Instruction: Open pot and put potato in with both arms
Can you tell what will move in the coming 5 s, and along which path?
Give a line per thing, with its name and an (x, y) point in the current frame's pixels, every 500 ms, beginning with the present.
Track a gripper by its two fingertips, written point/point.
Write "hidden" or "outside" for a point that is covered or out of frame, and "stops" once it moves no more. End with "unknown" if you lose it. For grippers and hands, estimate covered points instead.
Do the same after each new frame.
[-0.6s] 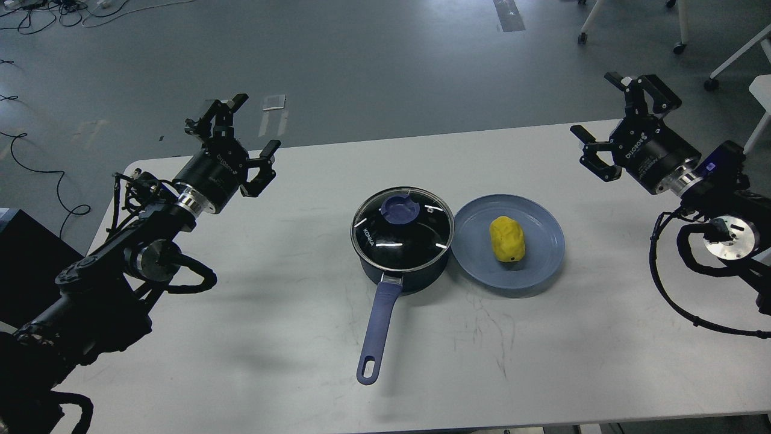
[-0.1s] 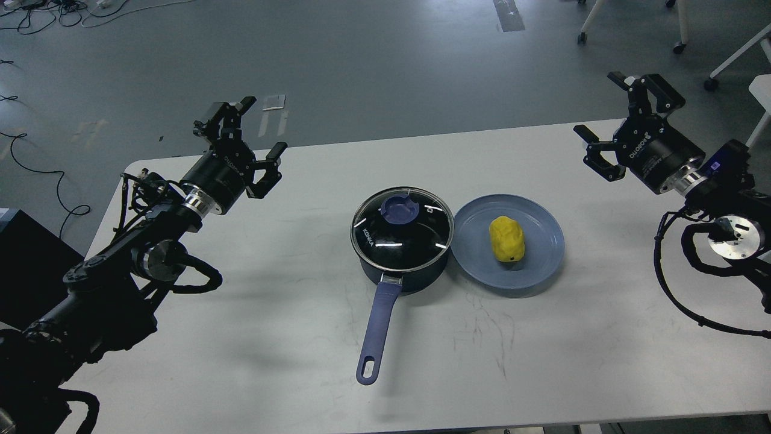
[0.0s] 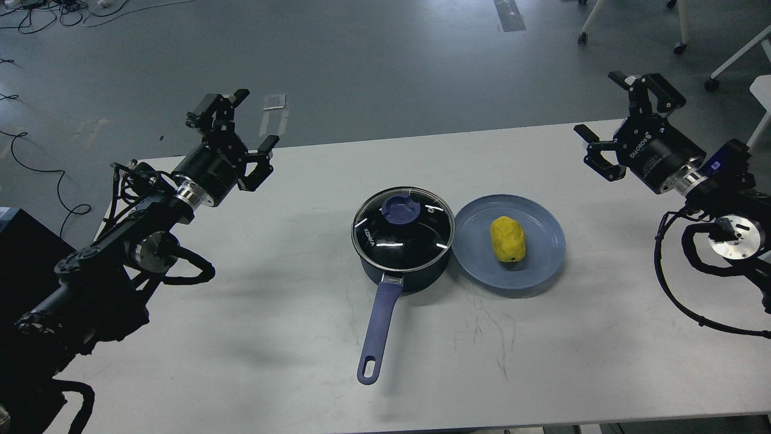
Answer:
glass lid with blue knob: (402, 227) (402, 227) (402, 227) (402, 227) (402, 227) (402, 227) (368, 222) (310, 215) (260, 226) (244, 252) (244, 266)
robot's left gripper: (239, 91)/(271, 133) (345, 54)/(335, 91) (419, 191)/(387, 174) (424, 212)/(393, 185) (424, 223)/(394, 195) (420, 224)/(390, 198) (417, 216)/(403, 204) (381, 186)/(366, 172) (269, 218)/(252, 211) (254, 242)/(235, 234) (257, 258)/(222, 246)
robot's right gripper: (617, 72)/(582, 122) (624, 68)/(589, 118) (632, 63)/(596, 114) (637, 61)/(600, 112) (639, 60)/(601, 111) (640, 60)/(602, 111) (640, 60)/(602, 111) (642, 59)/(604, 110) stops

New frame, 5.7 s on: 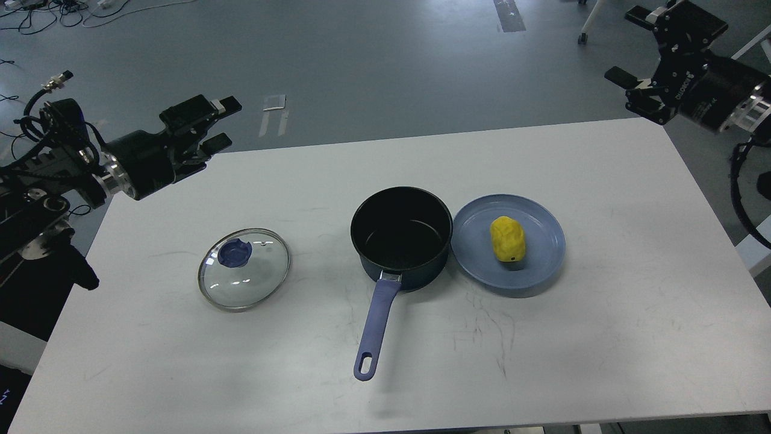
yellow potato: (507, 239) (507, 239) (507, 239) (507, 239) (507, 239) (507, 240) (500, 200) (448, 191) (413, 223) (415, 224) (429, 234)
robot's left gripper: (235, 102)/(226, 135) (240, 75)/(246, 119) (244, 73)/(249, 117) (240, 67)/(247, 112) (240, 69)/(248, 113) (240, 71)/(248, 115) (242, 71)/(250, 116) (243, 71)/(250, 115) (243, 71)/(250, 115) (242, 70)/(249, 115) (263, 68)/(277, 115)
robot's right gripper: (642, 9)/(615, 68) (496, 145)/(530, 145) (506, 203)/(542, 187) (495, 227)/(530, 210) (487, 243)/(522, 226) (496, 243)/(508, 237) (508, 201)/(518, 197) (424, 180)/(437, 177) (398, 210)/(428, 205) (411, 136)/(445, 143) outside/(528, 53)

